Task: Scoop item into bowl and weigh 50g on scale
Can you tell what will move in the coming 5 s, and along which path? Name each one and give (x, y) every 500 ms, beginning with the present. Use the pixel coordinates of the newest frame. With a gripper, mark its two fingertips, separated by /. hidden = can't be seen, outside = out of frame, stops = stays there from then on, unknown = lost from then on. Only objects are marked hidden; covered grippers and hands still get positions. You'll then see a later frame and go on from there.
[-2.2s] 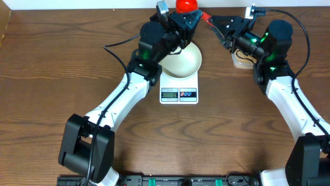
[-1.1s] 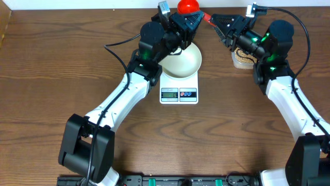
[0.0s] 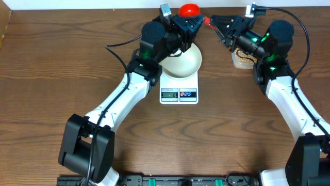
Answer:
red measuring scoop: (195, 15) (195, 15) (196, 14) (209, 12) (228, 12) (242, 18) (264, 27) (279, 39) (279, 45) (276, 48) hidden
robot's left gripper: (202, 17)/(202, 17) (203, 18)/(203, 17) (203, 18)/(203, 17) (201, 10)/(202, 9) (168, 9)/(168, 8) (127, 35)/(128, 35) (104, 47)/(105, 46) (83, 53)/(105, 46) stops
robot's right gripper: (211, 19)/(211, 23) (210, 21)/(210, 23) (210, 22)/(210, 22) (226, 16)/(226, 16) (243, 19)/(243, 19) (252, 21)/(252, 21) (271, 31)/(271, 31) (285, 42)/(285, 42) (279, 47)/(279, 47) (276, 49)/(276, 49) (276, 51)/(276, 51)

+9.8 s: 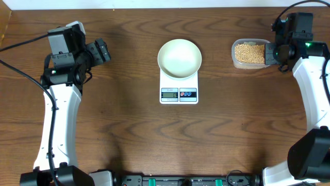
robot's right gripper: (274, 53)/(274, 53) (274, 53)/(274, 53) (272, 54)/(272, 54) (271, 52)/(271, 52) (267, 54)/(267, 54) (263, 55)/(263, 55) (257, 55)/(257, 55) (254, 55)/(254, 55) (252, 55)/(252, 55) (251, 55)/(251, 55) (257, 56)/(257, 56)

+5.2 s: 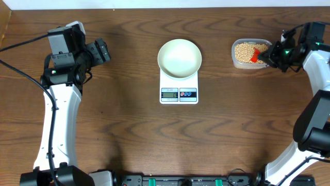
red measuring scoop: (256, 55) (257, 54) (258, 53) (259, 52) (259, 45) (256, 37) (234, 29) (204, 31) (188, 44) (181, 54) (180, 58)
robot's right gripper: (259, 56)/(259, 56) (262, 56)/(262, 56) (267, 56)/(267, 56) (272, 55)/(272, 55) (275, 51)/(275, 51) (275, 45)/(275, 45) (252, 31)/(252, 31) (217, 35)/(217, 35) (203, 45)/(203, 45) (194, 55)/(194, 55) (191, 60)/(191, 60)

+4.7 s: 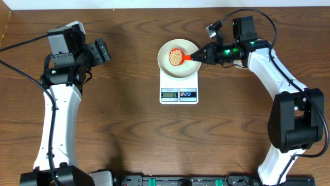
red measuring scoop: (179, 57) (180, 59) (181, 57) (181, 55) (182, 53) (182, 53) (180, 53) (180, 53) (198, 51) (228, 49) (258, 47)
robot's right gripper: (192, 56)/(192, 56) (190, 58)/(190, 58) (189, 54)/(189, 54) (187, 57)/(187, 57) (187, 54)/(187, 54) (188, 54)/(188, 54) (186, 55)/(186, 55) (185, 55)/(185, 55) (183, 52)/(183, 52) (236, 30)/(236, 30) (277, 41)/(277, 41)

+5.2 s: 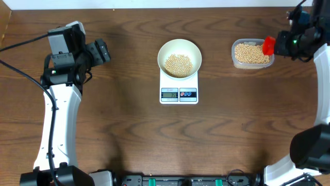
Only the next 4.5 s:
red measuring scoop: (270, 46) (266, 51) (260, 54) (255, 54) (254, 53) (258, 54) (259, 50) (258, 47) (243, 43) (225, 39)
robot's right gripper: (276, 46)/(276, 46) (271, 50)/(271, 50) (264, 54)/(264, 54) (257, 53)/(257, 53) (262, 52)/(262, 52) (268, 54)/(268, 54) (272, 52)/(272, 52) (273, 50)/(273, 50) (269, 44)/(269, 44) (243, 41)/(243, 41)

